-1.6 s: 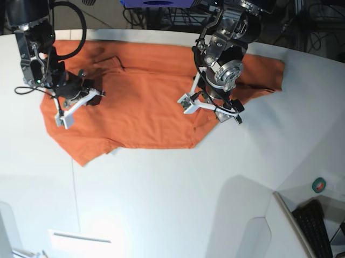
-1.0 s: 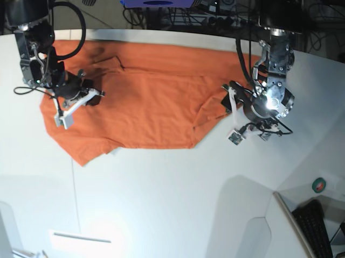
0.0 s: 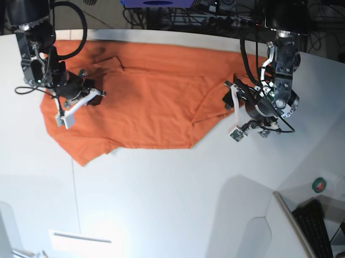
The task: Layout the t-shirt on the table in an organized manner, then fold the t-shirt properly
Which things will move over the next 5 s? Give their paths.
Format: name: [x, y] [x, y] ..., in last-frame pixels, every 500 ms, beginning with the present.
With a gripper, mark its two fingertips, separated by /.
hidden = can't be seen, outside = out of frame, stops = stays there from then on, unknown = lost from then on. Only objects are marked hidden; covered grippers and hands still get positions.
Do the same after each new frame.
orange t-shirt: [147, 95] [147, 95] [147, 95] [147, 95] [147, 95] [148, 95] [148, 95] [148, 95] [149, 96] [152, 97] [154, 98]
robot's left gripper: [244, 120]/[226, 104] [246, 121]/[230, 108] [230, 112]/[222, 106] [227, 110]/[226, 109] [228, 116]/[228, 115] [229, 119]/[229, 119] [230, 120]/[229, 119] [230, 120]/[229, 119] [230, 120]/[229, 119] [234, 143]/[234, 142] [242, 156]/[242, 156]
robot's right gripper: [97, 105]/[96, 105] [96, 105]/[96, 105] [97, 105]/[96, 105] [97, 105]/[96, 105] [78, 133]/[77, 133] [60, 166]/[48, 158] [69, 160]/[56, 156] [71, 156]/[58, 153] [65, 154]/[64, 154] [61, 163]/[60, 163] [60, 169]/[60, 169]

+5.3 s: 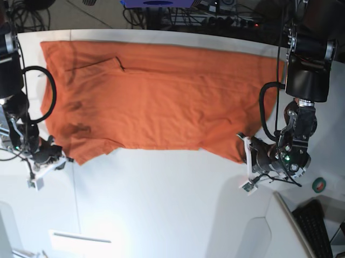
orange t-shirt: [155, 98] [155, 98] [155, 98] [155, 98] [155, 98] [155, 100] [156, 101] [155, 101] [156, 101] [158, 96] [160, 92]
robot's left gripper: [247, 159]/[246, 158] [246, 155]/[245, 154] [246, 154]/[245, 154] [246, 155]/[245, 154] [246, 154]/[245, 154] [247, 156]/[246, 155] [252, 164]/[251, 163] [246, 151]/[245, 151] [256, 156]/[255, 155] [268, 133]/[267, 133] [276, 126]/[275, 125]
robot's right gripper: [60, 169]/[60, 169] [74, 168]/[60, 165] [64, 165]/[50, 163] [72, 166]/[58, 163] [69, 158]/[62, 157] [68, 167]/[67, 167] [69, 168]/[68, 168] [70, 165]/[70, 165] [71, 165]/[70, 165] [68, 152]/[67, 152] [71, 145]/[70, 145]

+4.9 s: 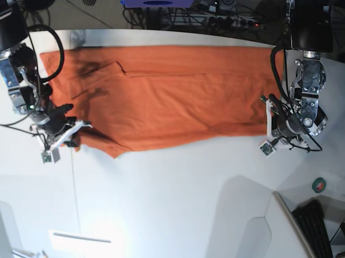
orange t-shirt: [159, 94] [162, 85] [166, 78] [168, 76] [169, 75] [169, 74] [168, 78] [161, 95] [155, 105] stops
robot's left gripper: [272, 131]/[272, 130] [277, 104]/[277, 103] [284, 88]/[284, 87] [288, 86]/[288, 85] [285, 65]/[285, 64] [287, 65]/[284, 60] [292, 68]/[292, 68] [261, 79]/[261, 79] [248, 118]/[247, 118] [296, 116]/[289, 116] [278, 116]/[262, 117]
robot's right gripper: [74, 149]/[74, 149] [63, 129]/[62, 129] [66, 110]/[65, 110] [71, 98]/[71, 98] [67, 90]/[67, 90] [73, 88]/[65, 87] [73, 101]/[72, 101] [69, 97]/[69, 97] [57, 107]/[56, 107] [65, 124]/[65, 124] [66, 115]/[66, 115]

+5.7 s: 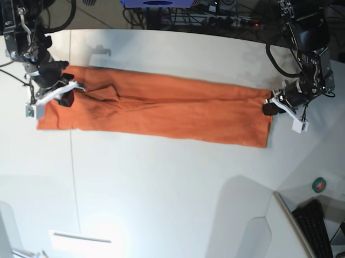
robot's left gripper: [268, 113]/[267, 113] [281, 129]/[279, 129] [204, 126]/[202, 126] [196, 121]/[195, 121] [196, 115]/[195, 115] [197, 112]/[195, 111] [200, 115]/[182, 109] [194, 123]/[179, 117] [238, 116]/[238, 116] [209, 123]/[209, 123] [190, 145]/[190, 145]

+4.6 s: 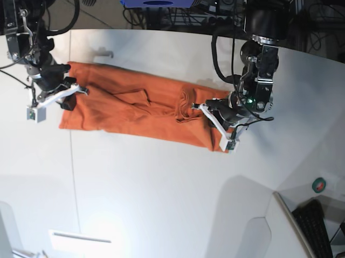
orange t-shirt: [147, 107] [148, 107] [148, 108] [148, 108] [149, 108] [149, 108] [149, 108] [149, 108] [149, 108] [149, 108] [137, 108]
robot's left gripper: [210, 124]/[210, 124] [179, 145]/[179, 145] [210, 141]/[210, 141] [195, 135]/[194, 135] [176, 133]/[176, 133] [193, 111]/[193, 111] [270, 112]/[270, 112] [264, 123]/[264, 123] [239, 127]/[239, 126] [239, 125]/[239, 125] [217, 122]/[217, 122]
robot's right gripper: [69, 111]/[68, 111] [68, 114]/[68, 114] [68, 114]/[68, 113] [68, 117]/[68, 117] [68, 117]/[67, 116] [67, 120]/[67, 120] [62, 125]/[52, 108] [72, 110]/[61, 97] [88, 104]/[75, 93] [83, 105]/[78, 100] [70, 103]/[69, 102]

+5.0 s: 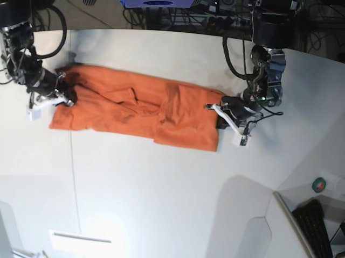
orange t-shirt: [137, 108] [132, 110] [150, 114] [160, 115] [164, 115] [164, 114] [164, 114] [167, 113] stops
robot's left gripper: [217, 122]/[217, 122] [213, 122]/[213, 122] [213, 124]/[213, 124] [201, 118]/[201, 118] [202, 117]/[202, 117] [203, 117]/[202, 117] [227, 108]/[227, 108] [267, 78]/[267, 78] [267, 70]/[267, 70] stops
robot's right gripper: [70, 103]/[69, 102] [68, 117]/[67, 116] [123, 130]/[121, 130] [156, 133]/[155, 132] [174, 135]/[172, 135] [182, 130]/[180, 130] [180, 134]/[178, 134] [185, 128]/[183, 128] [184, 134]/[183, 134] [185, 134]/[183, 134] [202, 135]/[179, 133]

